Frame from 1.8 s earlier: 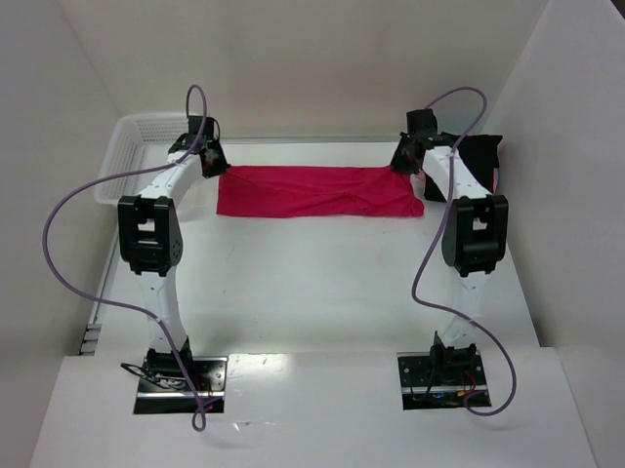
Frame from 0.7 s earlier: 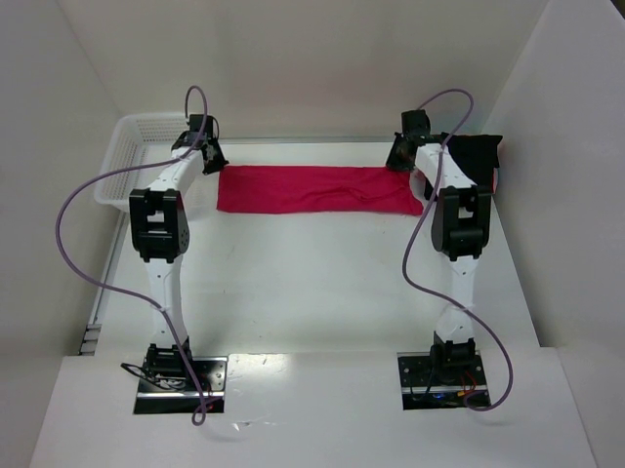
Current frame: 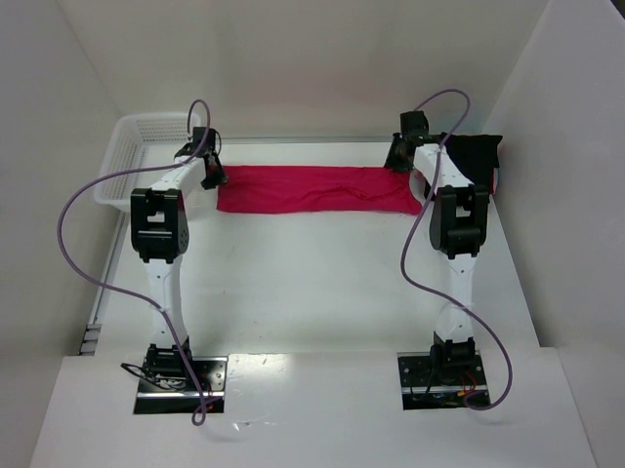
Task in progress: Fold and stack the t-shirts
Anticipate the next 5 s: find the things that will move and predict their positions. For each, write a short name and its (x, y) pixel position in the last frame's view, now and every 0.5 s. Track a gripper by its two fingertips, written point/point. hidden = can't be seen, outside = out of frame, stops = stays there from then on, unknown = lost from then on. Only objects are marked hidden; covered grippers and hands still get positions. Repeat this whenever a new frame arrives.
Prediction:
robot's left gripper: (215, 186)/(221, 183) (216, 155)/(243, 147) (254, 179)/(281, 178) (256, 196)/(282, 197) stops
robot's right gripper: (387, 168)/(394, 170) (376, 160)/(400, 167) (363, 190)/(387, 195) (364, 197)/(385, 202) (372, 189)/(379, 190) (370, 184)/(378, 186) (375, 188)/(376, 188) (376, 179)/(376, 179) (361, 164)/(377, 169) (359, 151)/(377, 157) (364, 171)/(374, 174)

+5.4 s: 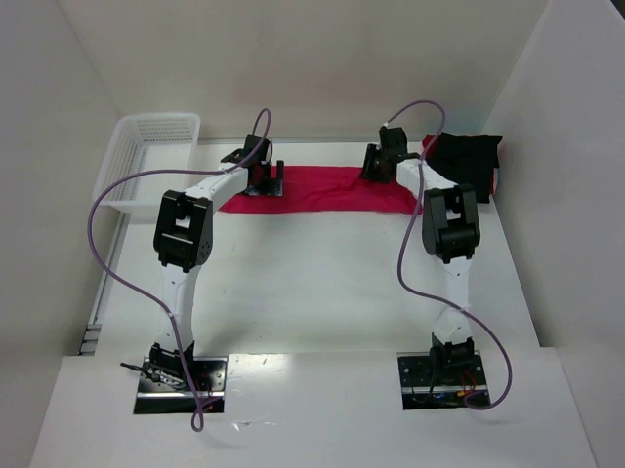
robot's right gripper: (360, 176)/(370, 179) (355, 162)/(367, 165) (346, 169)/(362, 171) (340, 177)/(348, 178) (348, 172)/(348, 172) (339, 165)/(340, 166) (341, 168)/(360, 170) (378, 157)/(397, 160) (375, 162)/(390, 163) (380, 174)/(383, 174) (390, 174)/(390, 174)

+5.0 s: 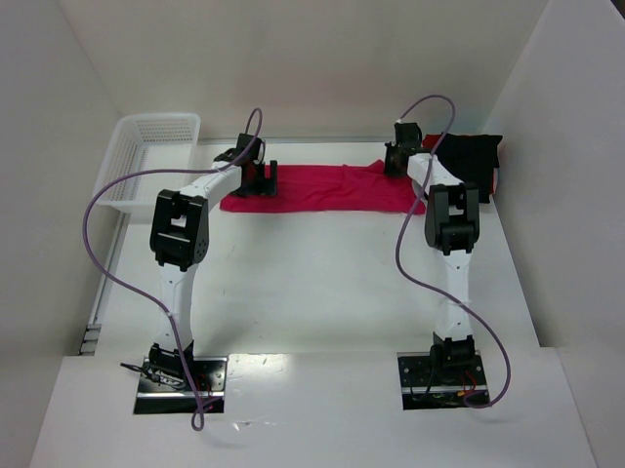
crimson t-shirt: (320, 187) (325, 187) (326, 187) (326, 188) (326, 191) (325, 193) (324, 194) (324, 194) (324, 194) (321, 200) (318, 214)
robot's left gripper: (247, 196)/(273, 196) (247, 194)/(274, 194) (243, 182)/(270, 181) (241, 186)/(268, 186) (238, 198)/(265, 197) (238, 198)/(265, 198) (250, 174)/(273, 191) (252, 183)/(270, 199) (253, 198)/(271, 214) (251, 213)/(270, 228) (259, 239)/(278, 255)
robot's right gripper: (388, 174)/(388, 174) (393, 173)/(393, 173) (390, 173)/(390, 173) (394, 173)/(394, 173) (401, 169)/(407, 170) (392, 173)/(408, 177) (394, 159)/(412, 163) (391, 169)/(411, 173) (365, 180)/(384, 182) (364, 189)/(383, 192) (358, 186)/(378, 189)

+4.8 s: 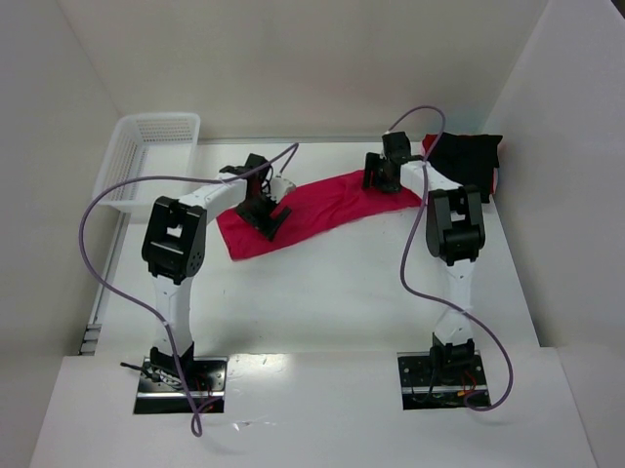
crimson t-shirt: (318, 208) (316, 223) (316, 232) stops
robot's left gripper: (253, 226)/(273, 241) (267, 253)/(285, 270) (284, 273)/(299, 293) (283, 274)/(297, 295) (273, 239)/(295, 260) (275, 247)/(301, 263) (280, 258)/(307, 273) (279, 259)/(306, 274) (278, 261)/(305, 275) (283, 278)/(310, 291) (304, 291)/(327, 309)
robot's right gripper: (363, 188)/(382, 191) (353, 183)/(373, 186) (336, 173)/(355, 175) (319, 159)/(338, 160) (339, 151)/(368, 153) (341, 184)/(368, 187) (345, 175)/(372, 179) (348, 158)/(374, 163) (345, 160)/(371, 165) (343, 162)/(368, 167) (333, 163)/(358, 165)

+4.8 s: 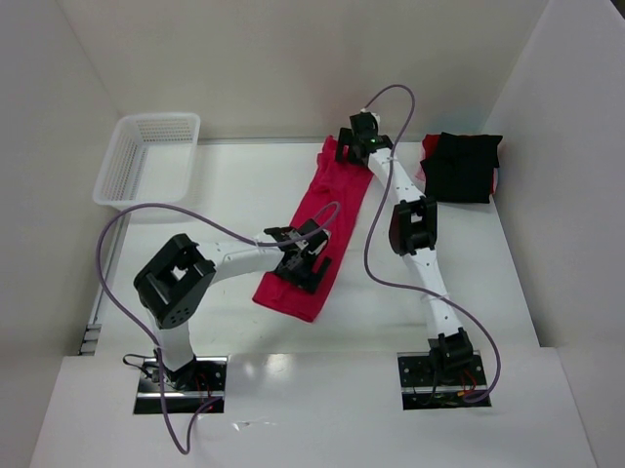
robot's left gripper: (286, 280)/(312, 294) (309, 294)/(331, 313) (301, 311)/(327, 326) (297, 287)/(328, 297) (276, 277)/(307, 276) (271, 307)/(300, 307) (271, 320)/(301, 320) (275, 324)/(305, 325) (281, 329)/(307, 328) (285, 330)/(308, 330) (296, 331)/(299, 331)
robot's right gripper: (340, 161)/(365, 165) (319, 166)/(345, 167) (314, 165)/(339, 166) (330, 120)/(359, 122) (353, 215)/(380, 222) (341, 281)/(366, 291) (340, 313)/(368, 322) (345, 318)/(368, 324) (345, 323)/(364, 328) (343, 323)/(357, 327) (349, 323)/(350, 323)

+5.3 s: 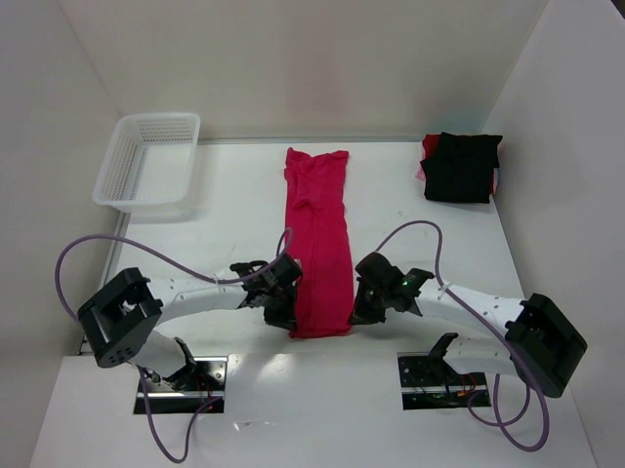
crimson t-shirt: (318, 245) (317, 232) (316, 213) (316, 210) stops
robot's left gripper: (296, 329)/(296, 329) (299, 302)/(299, 302) (288, 252)/(288, 252) (292, 226)/(292, 226) (285, 216)/(294, 215) (272, 205)/(295, 202) (302, 241)/(321, 243) (295, 235)/(319, 236) (289, 222)/(313, 221) (273, 205)/(300, 202) (278, 217)/(305, 217)
robot's right gripper: (349, 322)/(349, 322) (335, 284)/(335, 284) (349, 243)/(349, 243) (342, 214)/(342, 214) (347, 207)/(347, 207) (336, 191)/(354, 196) (345, 219)/(346, 219) (342, 222)/(343, 222) (337, 205)/(340, 205) (342, 193)/(348, 194) (358, 198)/(380, 201)

